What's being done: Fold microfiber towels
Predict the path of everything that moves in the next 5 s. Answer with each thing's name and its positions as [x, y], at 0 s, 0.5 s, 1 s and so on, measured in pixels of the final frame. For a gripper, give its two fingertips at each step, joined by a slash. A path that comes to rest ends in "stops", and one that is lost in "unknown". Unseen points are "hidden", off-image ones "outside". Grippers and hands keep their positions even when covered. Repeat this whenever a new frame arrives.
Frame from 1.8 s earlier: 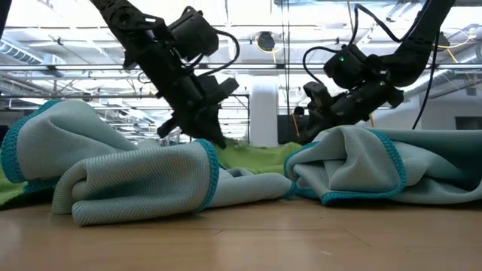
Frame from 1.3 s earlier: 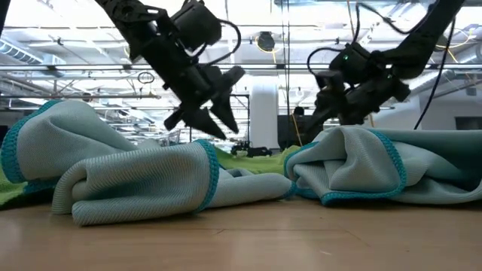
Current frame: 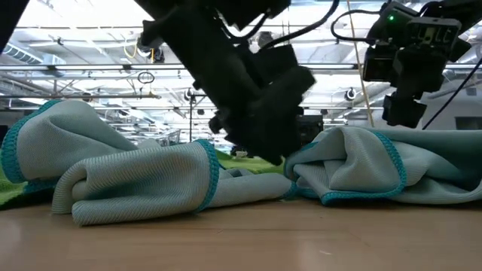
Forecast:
green microfiber towel: [271, 164] [271, 164] [271, 164] [275, 163] [283, 155] [286, 145] [287, 144] [292, 142] [310, 131] [319, 133] [308, 145]
robot's left gripper: [279, 161]/[303, 162] [266, 167]/[291, 169] [261, 177]/[282, 184] [268, 185]/[272, 187] [285, 135]/[286, 135] [280, 124]/[280, 124] [279, 125]/[280, 124] [286, 117]/[286, 116] [266, 133]/[266, 133] [288, 125]/[289, 124] [277, 155]/[279, 154]
robot's right gripper: [396, 96]/[390, 118] [392, 95]/[386, 117] [391, 94]/[385, 116] [376, 87]/[366, 107] [361, 101]/[338, 112] [343, 124]/[319, 119] [344, 150]/[322, 146] [360, 116]/[358, 117] [343, 112]/[342, 113] [359, 104]/[358, 106] [341, 130]/[342, 132]

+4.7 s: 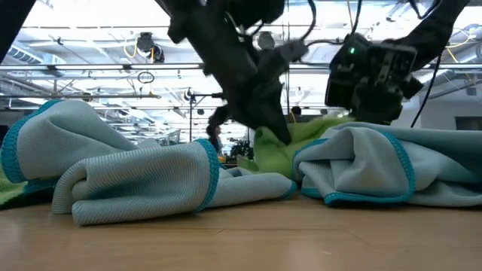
green microfiber towel: [307, 149] [309, 143] [325, 132] [317, 140] [310, 147] [308, 151] [307, 154] [303, 153] [294, 150] [289, 156] [286, 163]
robot's left gripper: [284, 145]/[285, 145] [279, 147]/[280, 146] [289, 125]/[290, 124] [281, 151]/[282, 150] [281, 151]/[282, 151] [278, 163]/[279, 163] [272, 167]/[278, 166] [275, 163]/[288, 160] [288, 135]/[308, 129] [300, 121]/[319, 119] [305, 152]/[323, 157]
robot's right gripper: [356, 130]/[355, 132] [330, 101]/[330, 103] [373, 98]/[373, 101] [361, 117]/[363, 122] [347, 96]/[344, 120] [345, 97]/[340, 107] [323, 117]/[322, 118] [320, 107]/[320, 113] [339, 139]/[341, 150] [345, 145]/[348, 156] [344, 146]/[347, 157]

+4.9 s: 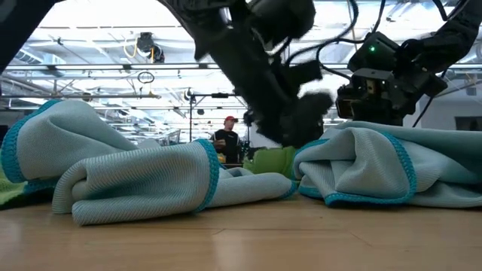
green microfiber towel: [286, 163] [285, 166] [273, 157] [217, 108] [151, 112] [130, 146] hidden hidden hidden hidden hidden
robot's left gripper: [302, 152]/[320, 157] [293, 172]/[311, 180] [279, 161]/[280, 162] [215, 104]/[215, 105] [153, 112]/[153, 113] [132, 142]/[132, 143] [128, 149]/[131, 154] [135, 133]/[143, 139] [143, 144]/[147, 144] [143, 166]/[145, 166] [135, 121]/[138, 120]
robot's right gripper: [344, 145]/[347, 156] [343, 146]/[346, 156] [346, 132]/[349, 145] [351, 106]/[354, 120] [357, 104]/[361, 118] [353, 107]/[359, 121] [349, 112]/[356, 125] [347, 115]/[354, 127] [347, 121]/[355, 133] stops

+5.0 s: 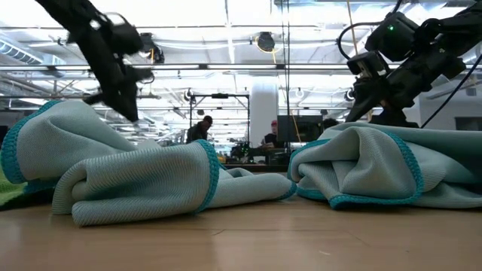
green microfiber towel: [30, 181] [30, 181] [30, 181] [30, 181] [30, 181] [30, 181] [41, 144] [76, 81] [124, 62] [162, 61] [174, 73]
robot's left gripper: [135, 121]/[138, 120] [125, 66]/[127, 62] [93, 74]/[96, 66] [41, 151]/[64, 146] [65, 167]/[91, 166] [76, 173]/[89, 173] [106, 137]/[106, 136] outside outside outside outside
robot's right gripper: [347, 121]/[354, 133] [355, 117]/[359, 130] [396, 119]/[396, 133] [427, 115]/[425, 132] [426, 114]/[423, 131] [420, 116]/[418, 132] [420, 116]/[418, 132] [343, 23]/[338, 42] outside/[295, 1] outside outside/[272, 34]

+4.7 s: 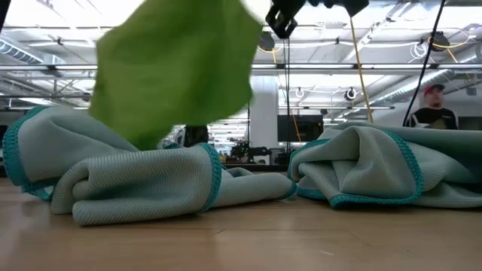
green microfiber towel: [175, 66] [173, 78] [210, 83] [218, 84] [224, 86] [227, 86] [229, 87] [230, 87] [229, 86] [227, 84] [228, 79]
robot's right gripper: outside [294, 27]/[282, 60] [256, 34]/[255, 56] [256, 68]/[265, 77] [264, 89]/[271, 96] [263, 89]/[271, 97] [258, 66]/[263, 76] [258, 82]/[261, 89] [222, 102]/[227, 108] [217, 86]/[222, 93] [223, 51]/[226, 58]

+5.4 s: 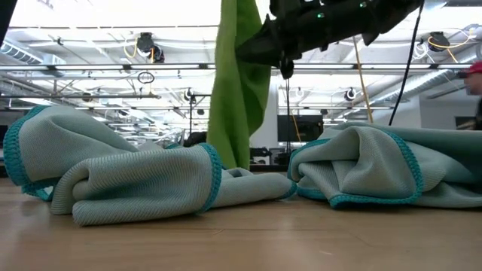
green microfiber towel: [238, 87] [242, 84] [246, 81] [243, 81] [248, 84] [252, 86] [250, 86] [250, 86] [250, 86] [263, 88] [275, 89]
robot's right gripper: [236, 52]/[236, 52] [267, 24]/[267, 24] [292, 6]/[292, 6] outside [301, 23]/[299, 27] [277, 56]/[276, 67] [271, 80]/[276, 87] [269, 78]/[273, 82] [268, 88]/[271, 92] [265, 86]/[266, 87] [297, 54]/[297, 54]

